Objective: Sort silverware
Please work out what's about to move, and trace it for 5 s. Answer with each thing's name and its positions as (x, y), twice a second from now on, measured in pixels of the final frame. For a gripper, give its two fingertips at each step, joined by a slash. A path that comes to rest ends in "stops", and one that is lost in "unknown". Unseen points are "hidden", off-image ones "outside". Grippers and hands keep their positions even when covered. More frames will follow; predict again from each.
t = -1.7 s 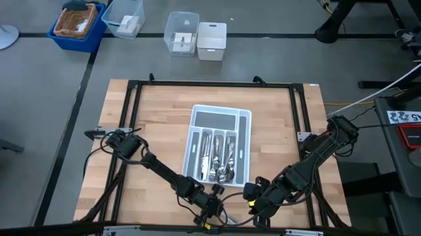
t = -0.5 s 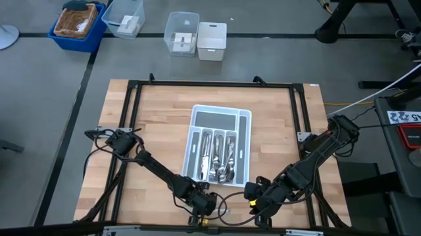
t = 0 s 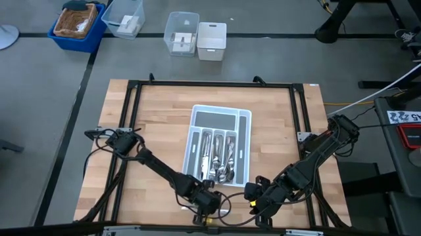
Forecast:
silver table knife: (205, 209) (203, 208) (201, 206) (201, 206) (201, 206) (206, 205) (209, 205) (210, 202) (211, 205) (212, 208) (213, 212)
robot's left gripper: (213, 206)/(212, 211) (211, 208)/(210, 213) (207, 206)/(206, 211) (204, 206)/(204, 208) (204, 205)/(203, 206) (210, 204)/(210, 206) (213, 203)/(213, 205) (221, 202)/(221, 204) (220, 207)/(220, 209) (221, 209)/(220, 216) (220, 208)/(219, 215)
robot's right gripper: (251, 214)/(251, 208) (251, 214)/(251, 207) (254, 203)/(254, 196) (266, 165)/(266, 159) (282, 135)/(283, 129) (283, 131)/(284, 125) (279, 139)/(281, 134) (278, 141)/(280, 135) (278, 141)/(280, 136) (272, 146)/(273, 141) (261, 156)/(263, 150)

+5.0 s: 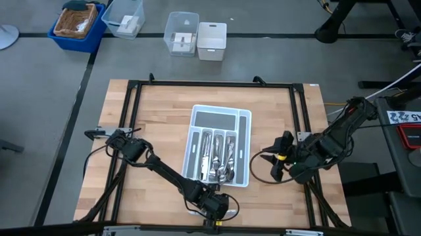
silver table knife: (213, 212) (210, 210) (207, 208) (208, 208) (208, 208) (207, 208) (208, 208) (211, 207) (215, 205) (219, 200) (218, 186)
robot's left gripper: (220, 208)/(219, 215) (211, 204)/(211, 209) (203, 203)/(203, 207) (208, 203)/(208, 208) (211, 203)/(210, 208) (208, 204)/(207, 207) (208, 204)/(208, 205) (213, 203)/(213, 205) (214, 202)/(213, 204) (223, 201)/(223, 203) (222, 185)/(223, 187)
robot's right gripper: (261, 156)/(263, 150) (258, 160)/(260, 155) (259, 165)/(261, 160) (260, 165)/(261, 160) (259, 164)/(261, 158) (259, 164)/(261, 158) (259, 164)/(261, 158) (259, 164)/(261, 158) (259, 164)/(261, 158) (259, 164)/(261, 158) (264, 158)/(265, 152)

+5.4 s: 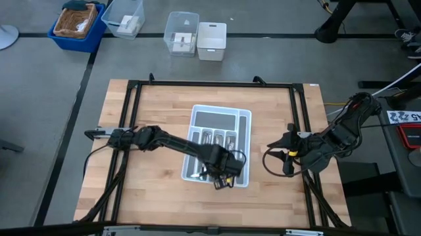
silver table knife: (212, 172) (210, 166) (208, 160) (206, 157) stops
robot's left gripper: (217, 169)/(217, 170) (209, 151)/(210, 152) (208, 147)/(209, 147) (210, 154)/(213, 155) (208, 153)/(212, 155) (210, 156)/(210, 156) (208, 156)/(208, 156) (204, 154)/(205, 154) (205, 151)/(207, 152) (207, 148)/(211, 150) (186, 122)/(189, 127)
robot's right gripper: (266, 153)/(267, 147) (266, 148)/(267, 142) (266, 146)/(267, 140) (272, 146)/(272, 140) (284, 136)/(283, 129) (285, 135)/(284, 129) (286, 134)/(285, 127) (282, 138)/(282, 132) (285, 146)/(283, 141) (282, 152)/(279, 147) (277, 144)/(276, 139)

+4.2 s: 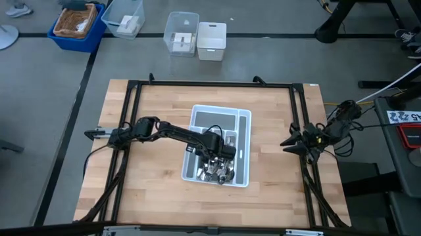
robot's left gripper: (203, 153)/(207, 154) (207, 144)/(210, 147) (165, 112)/(168, 116) (131, 88)/(133, 93) (152, 112)/(152, 117) (157, 130)/(156, 135) (158, 129)/(157, 133) (161, 133)/(161, 137) (166, 136)/(166, 141) stops
robot's right gripper: (283, 150)/(280, 145) (281, 152)/(278, 147) (277, 144)/(276, 139) (277, 145)/(276, 140) (277, 146)/(276, 141) (274, 151)/(272, 146) (269, 140)/(269, 134) (265, 139)/(264, 134) stops

